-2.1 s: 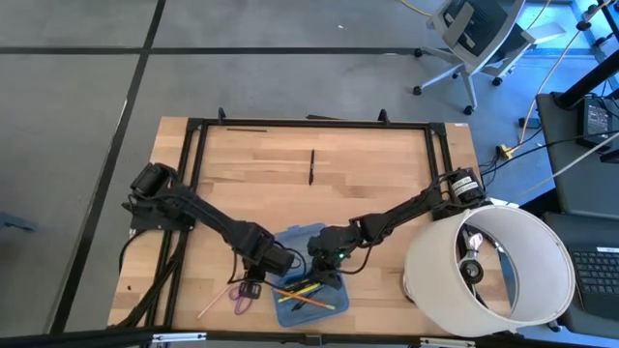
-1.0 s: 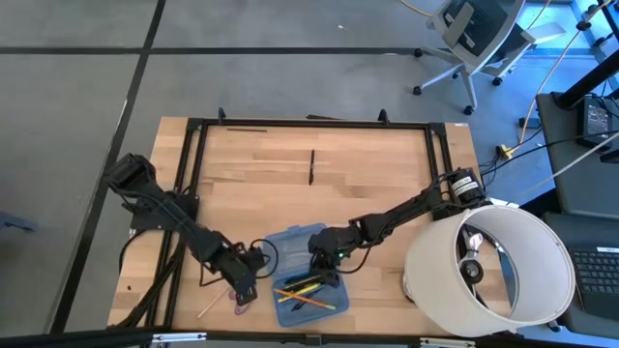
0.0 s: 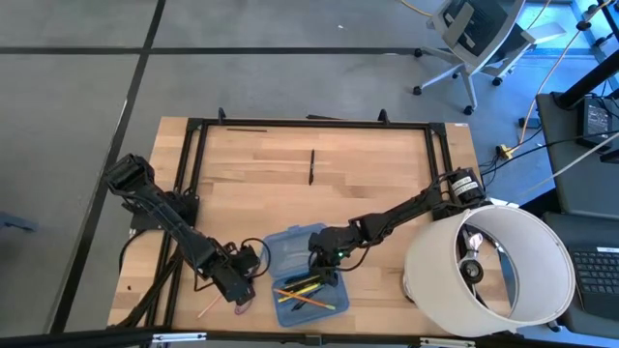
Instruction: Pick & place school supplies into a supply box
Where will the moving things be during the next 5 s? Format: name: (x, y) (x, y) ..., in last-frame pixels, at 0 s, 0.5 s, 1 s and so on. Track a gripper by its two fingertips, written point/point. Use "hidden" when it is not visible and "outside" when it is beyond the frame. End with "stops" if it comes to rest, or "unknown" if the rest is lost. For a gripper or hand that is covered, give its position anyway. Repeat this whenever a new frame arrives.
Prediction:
purple scissors: (247, 287) (247, 287) (247, 287) (247, 286) (249, 284) (250, 282) (251, 277) (248, 271) (243, 266) (264, 284) (298, 288)
pink pencil: (218, 298) (218, 298) (218, 298) (218, 298) (218, 298) (218, 298) (218, 298) (218, 297) hidden (188, 277) (188, 277)
robot's left gripper: (249, 274)/(253, 284) (245, 282)/(250, 290) (241, 290)/(247, 299) (235, 292)/(242, 300) (236, 292)/(242, 301) (238, 290)/(243, 300) (238, 286)/(239, 290) (230, 283)/(231, 287) (219, 276)/(221, 279) (249, 290)/(250, 294) (288, 289)/(289, 293)
robot's right gripper: (309, 274)/(310, 271) (309, 274)/(310, 271) (309, 274)/(309, 270) (308, 271)/(308, 268) (308, 271)/(308, 268) (308, 271)/(308, 268) (308, 272)/(309, 269) (308, 272)/(309, 269) (309, 272)/(309, 269) (309, 271)/(310, 268) (323, 247)/(324, 244)

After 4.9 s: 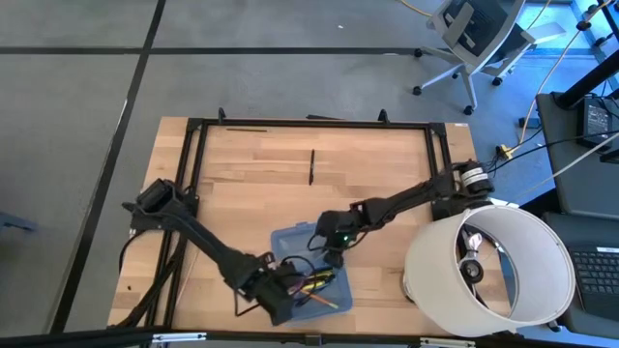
robot's left gripper: (285, 290)/(286, 294) (301, 295)/(302, 299) (287, 294)/(288, 298) (286, 296)/(288, 302) (287, 293)/(290, 301) (283, 269)/(285, 278) (268, 223)/(272, 233) (270, 217)/(273, 228) (268, 215)/(271, 226) stops
robot's right gripper: (321, 256)/(321, 253) (333, 224)/(334, 221) (338, 224)/(339, 221) (338, 225)/(339, 221) (339, 225)/(339, 221) (338, 225)/(338, 221) (321, 215)/(322, 212) (312, 186)/(314, 184) (306, 175)/(314, 170) (307, 176)/(314, 173) (307, 171)/(315, 166)

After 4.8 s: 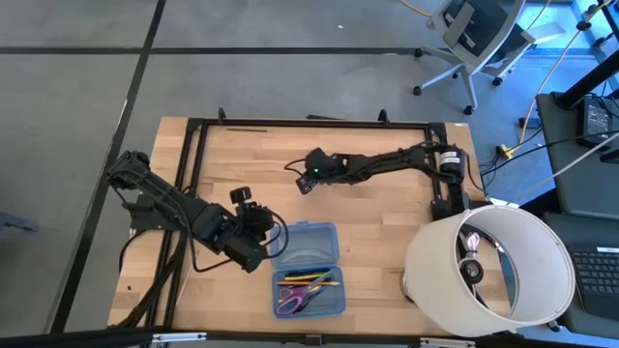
black pen: hidden hidden hidden hidden (309, 169) (305, 182) (303, 200) (312, 237) (318, 271) (314, 274) (311, 276)
lamp with white shade: (489, 271) (489, 271) (489, 271) (489, 271) (489, 271) (489, 271) (489, 271) (489, 271) (490, 272) (493, 279) (494, 282)
robot's left gripper: (267, 212)/(269, 222) (267, 212)/(269, 222) (267, 212)/(269, 222) (267, 212)/(269, 222) (267, 214)/(270, 224) (265, 218)/(268, 228) (263, 222)/(267, 232) (251, 227)/(256, 236) (248, 235)/(254, 243) (246, 241)/(253, 248) (218, 257)/(227, 261)
robot's right gripper: (303, 175)/(310, 170) (309, 172)/(317, 168) (309, 176)/(317, 173) (312, 185)/(318, 181) (314, 185)/(317, 183) (314, 186)/(316, 183) (309, 206)/(310, 202) (307, 236)/(307, 232) (315, 276)/(314, 271) (319, 287)/(318, 283) (319, 288)/(318, 283)

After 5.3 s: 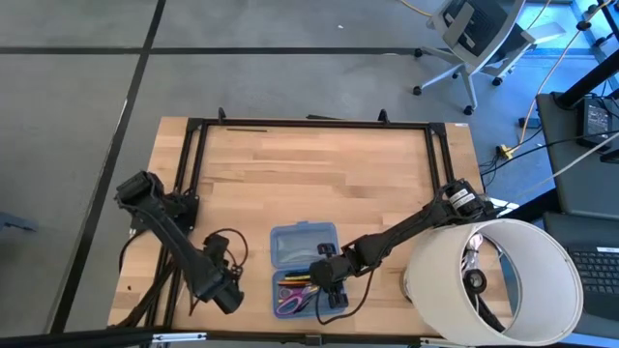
pink pencil: (188, 277) (188, 277) (188, 277) (197, 280) (210, 282) (210, 280) (216, 277) (221, 274) (246, 268) (269, 270) (285, 279)
lamp with white shade: (494, 282) (494, 282) (494, 282) (492, 277) (491, 274) stops
robot's left gripper: (203, 259)/(212, 263) (197, 257)/(206, 258) (194, 254)/(203, 256) (207, 257)/(215, 259) (215, 258)/(219, 259) (224, 256)/(225, 256) (230, 252)/(231, 252) (235, 250)/(235, 250) (260, 259)/(260, 259) (289, 256)/(289, 256) (308, 247)/(308, 247)
robot's right gripper: (319, 289)/(318, 281) (319, 289)/(318, 281) (319, 288)/(317, 280) (316, 280)/(315, 272) (314, 276)/(313, 268) (314, 275)/(312, 267) (314, 275)/(312, 267) (313, 274)/(312, 266) (310, 263)/(309, 255) (301, 235)/(301, 228) (329, 225)/(330, 219)

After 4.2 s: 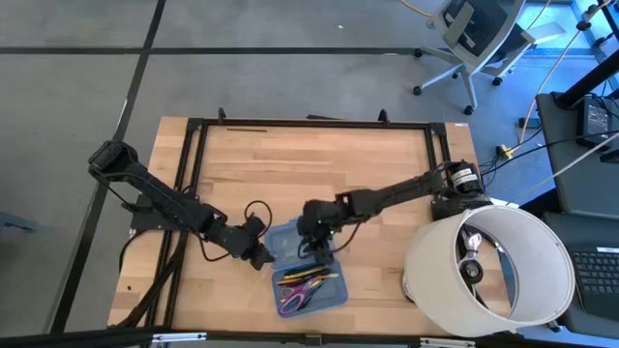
purple scissors: (303, 292) (303, 292) (303, 292) (301, 292) (291, 292) stops
pink pencil: (259, 265) (275, 274) (291, 282) (301, 289) (288, 288) stops
robot's left gripper: (274, 260)/(274, 260) (294, 249)/(294, 250) (317, 257)/(317, 257) (323, 276)/(323, 277) (310, 272)/(311, 274) (305, 269)/(306, 272) (305, 265)/(307, 269) (288, 195)/(290, 199) (262, 131)/(264, 135) (251, 108)/(253, 111) (249, 112)/(253, 116)
robot's right gripper: (305, 255)/(303, 247) (311, 227)/(310, 220) (334, 226)/(335, 220) (335, 232)/(335, 226) (336, 234)/(336, 228) (336, 234)/(336, 228) (336, 234)/(336, 228) (335, 233)/(335, 227) (329, 211)/(332, 206) (330, 199)/(333, 194) (330, 199)/(333, 194)

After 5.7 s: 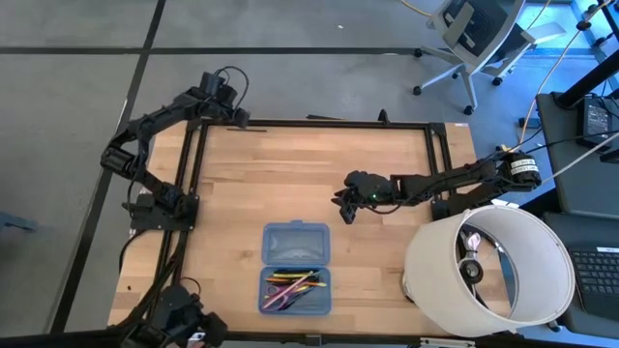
thin dark pencil: (247, 130) (246, 130) (246, 131) (246, 131) (251, 134) (255, 140) (255, 142) (256, 143) (258, 144) (261, 146) (261, 148)
robot's left gripper: (239, 112)/(248, 117) (235, 122)/(243, 125) (237, 125)/(246, 127) (232, 131)/(240, 135) (242, 135)/(250, 139) (249, 146)/(254, 149) (250, 150)/(254, 152) (250, 153)/(255, 156) (251, 156)/(256, 158) (254, 162)/(260, 162) (256, 163)/(262, 164)

